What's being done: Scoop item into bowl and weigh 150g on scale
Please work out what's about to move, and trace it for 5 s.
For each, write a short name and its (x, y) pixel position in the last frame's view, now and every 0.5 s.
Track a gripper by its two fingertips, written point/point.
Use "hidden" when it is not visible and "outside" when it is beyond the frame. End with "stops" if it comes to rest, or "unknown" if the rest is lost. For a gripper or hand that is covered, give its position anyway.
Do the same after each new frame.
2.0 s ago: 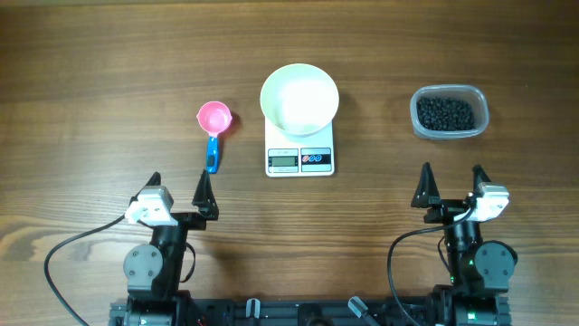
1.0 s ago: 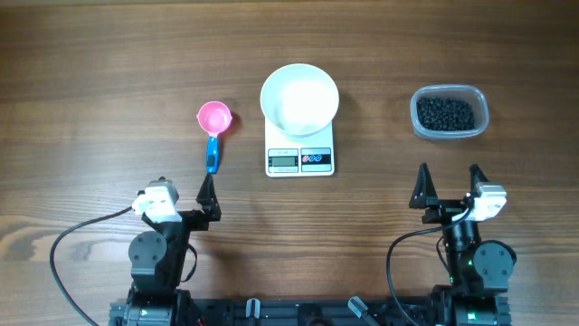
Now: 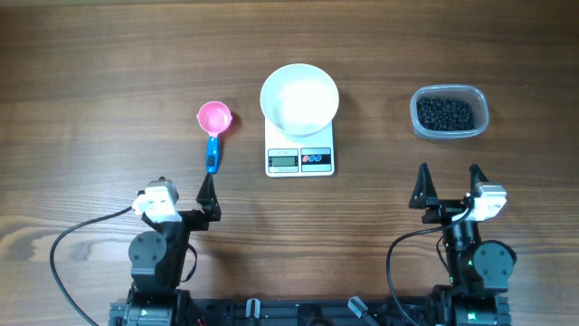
robot's left gripper: (166, 179)/(209, 176) (166, 179)/(209, 176) (166, 178)/(209, 175) (159, 176)/(204, 171) (161, 143)/(208, 132) (190, 162)/(217, 156) (197, 155)/(234, 149) (198, 154)/(236, 148) (207, 145)/(227, 141) (214, 146)/(244, 141) (211, 145)/(229, 141)

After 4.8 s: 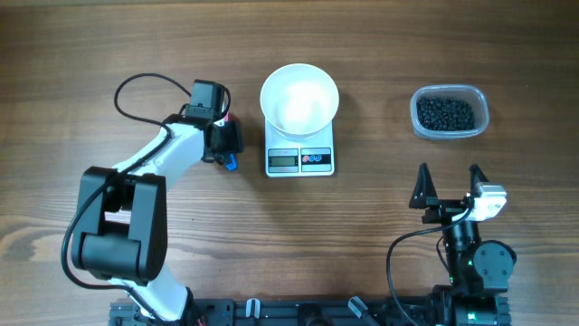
pink scoop with blue handle: (218, 129) (215, 129) (214, 127) (175, 84) (124, 17) (125, 13) (138, 18) (175, 25) (212, 32) (250, 39) (266, 41)
robot's left gripper: (215, 145)/(237, 141) (208, 144)/(222, 140) (211, 141)/(218, 140) (188, 108)/(195, 105) (143, 28)/(144, 22) (145, 23)/(145, 17) (157, 28)/(158, 22) (169, 35)/(170, 29) (237, 44)/(237, 37) (267, 51)/(266, 43) (290, 60)/(290, 52)
robot's right gripper: (423, 165)/(471, 166) (423, 165)/(471, 166) (423, 165)/(471, 166) (423, 165)/(471, 166) (423, 165)/(471, 166) (423, 165)/(471, 166) (423, 165)/(471, 166) (422, 164)/(465, 164) (420, 69)/(466, 61) (338, 62)/(352, 60) (282, 74)/(310, 67)

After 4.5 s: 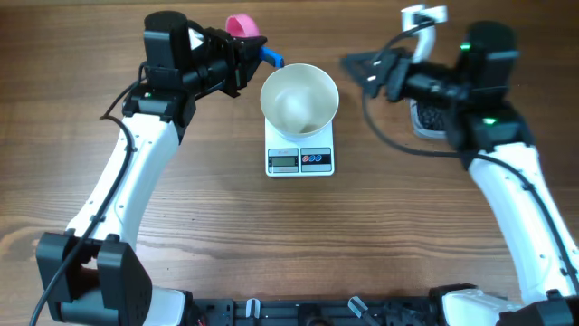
pink scoop with blue handle: (250, 39) (266, 41) (283, 43) (299, 45) (437, 80) (475, 111) (464, 109) (463, 109) (463, 110) (461, 110) (457, 108)
robot's left gripper: (267, 51)/(266, 43) (290, 60)/(290, 52) (298, 63)/(298, 56) (293, 67)/(309, 32) (276, 64)/(304, 51) (275, 65)/(304, 54) (272, 68)/(301, 57) (272, 70)/(304, 59) (271, 73)/(306, 65) (279, 83)/(318, 84) (286, 91)/(327, 95)
robot's right gripper: (338, 62)/(352, 60) (282, 74)/(310, 67) (294, 64)/(295, 63) (316, 55)/(317, 54) (479, 101)/(480, 102) (477, 113)/(478, 114) (455, 103)/(462, 104) (450, 100)/(467, 104) (469, 98)/(469, 98) (455, 100)/(456, 100) (451, 103)/(452, 103)

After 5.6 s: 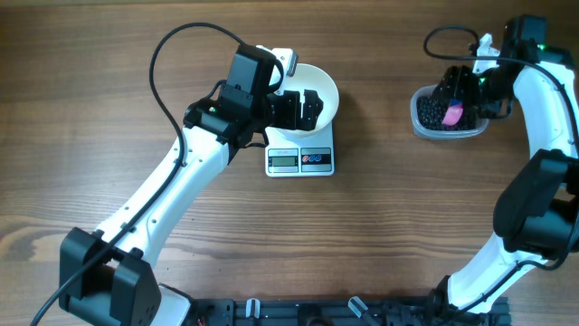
robot's left gripper: (281, 100)/(322, 106) (278, 108)/(319, 113) (314, 163)/(350, 187) (312, 176)/(335, 210) (312, 179)/(333, 212) (308, 163)/(330, 197) (309, 162)/(330, 197) (310, 160)/(332, 195) (271, 161)/(303, 193) (251, 124)/(271, 163) (262, 149)/(276, 188)
robot's right gripper: (434, 93)/(462, 103) (467, 65)/(509, 79) stops

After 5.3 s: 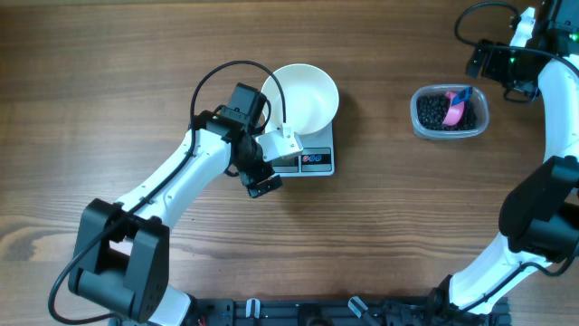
pink scoop with blue handle: (457, 105) (457, 105) (457, 105) (456, 105) (455, 106) (453, 106) (451, 106) (452, 108) (460, 108) (463, 107) (469, 100)
robot's right gripper: (469, 65)/(511, 80) (469, 65)/(511, 80) (468, 51)/(509, 66) (446, 89)/(477, 99) (454, 93)/(464, 96) (459, 99)/(460, 99) (450, 104)/(451, 104) (448, 101)/(450, 102) (462, 103)/(463, 104) (466, 107)/(467, 108) (486, 108)/(487, 109)

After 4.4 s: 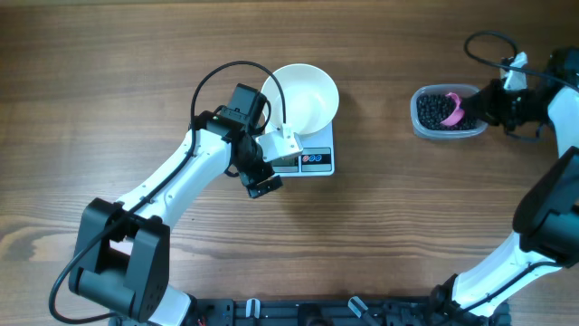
pink scoop with blue handle: (461, 109) (468, 101) (459, 91) (386, 70) (341, 70) (322, 76) (322, 72) (324, 57) (333, 53) (330, 76) (320, 59)
robot's right gripper: (461, 105)/(462, 106) (481, 107)/(482, 108) (487, 92)/(487, 92) (411, 69)/(410, 70) (338, 74)/(338, 74) (335, 75)/(335, 75) (335, 72)/(335, 73) (342, 49)/(342, 49) (346, 48)/(346, 48) (351, 64)/(352, 63) (323, 65)/(324, 63)

